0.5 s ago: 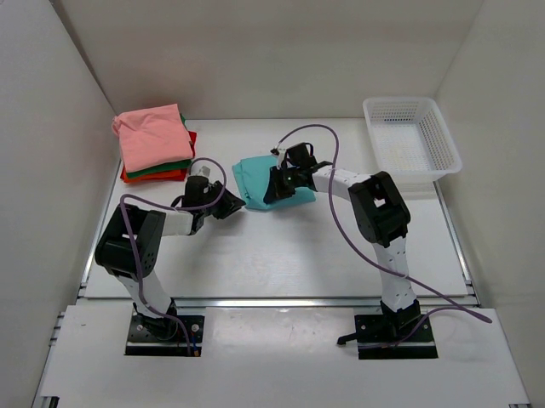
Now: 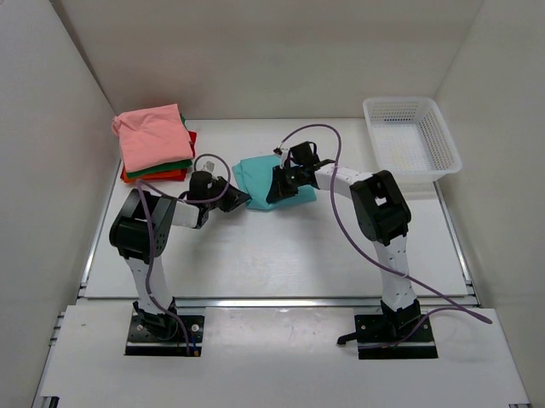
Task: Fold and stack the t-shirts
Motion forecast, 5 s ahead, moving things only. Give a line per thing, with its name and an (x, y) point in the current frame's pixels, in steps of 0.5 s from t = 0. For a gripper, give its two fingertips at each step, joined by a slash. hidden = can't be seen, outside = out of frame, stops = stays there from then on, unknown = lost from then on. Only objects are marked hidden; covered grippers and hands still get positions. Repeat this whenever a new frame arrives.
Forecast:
teal t-shirt: (272, 183) (269, 185) (267, 188) (265, 191) (266, 191) (267, 191) (267, 191) (272, 190) (256, 185) (196, 148) (173, 126)
robot's left gripper: (249, 197)/(249, 197) (256, 214)/(256, 214) (238, 209)/(238, 209) (224, 202)/(224, 202) (212, 210)/(219, 206) (221, 209)/(233, 201) (224, 207)/(239, 198) (242, 198)/(251, 195) (232, 180)/(232, 180) (189, 124)/(189, 124) (153, 104)/(153, 104)
robot's right gripper: (266, 201)/(268, 201) (266, 203)/(267, 203) (258, 209)/(260, 208) (255, 220)/(257, 219) (317, 195)/(320, 195) (325, 202)/(328, 201) (326, 201)/(328, 201) (332, 202)/(334, 202) (334, 198)/(336, 198) (326, 200)/(329, 200) (322, 203)/(324, 203)

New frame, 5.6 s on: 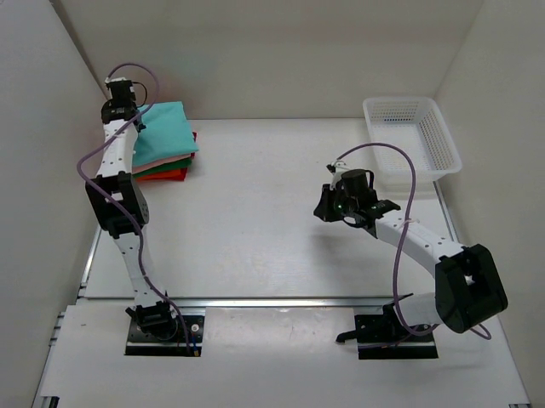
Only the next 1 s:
robot's left gripper: (128, 131)/(128, 131) (120, 132)/(146, 123) (201, 189)/(227, 191)
robot's right gripper: (314, 212)/(316, 212) (312, 217)/(314, 217) (333, 222)/(336, 222)

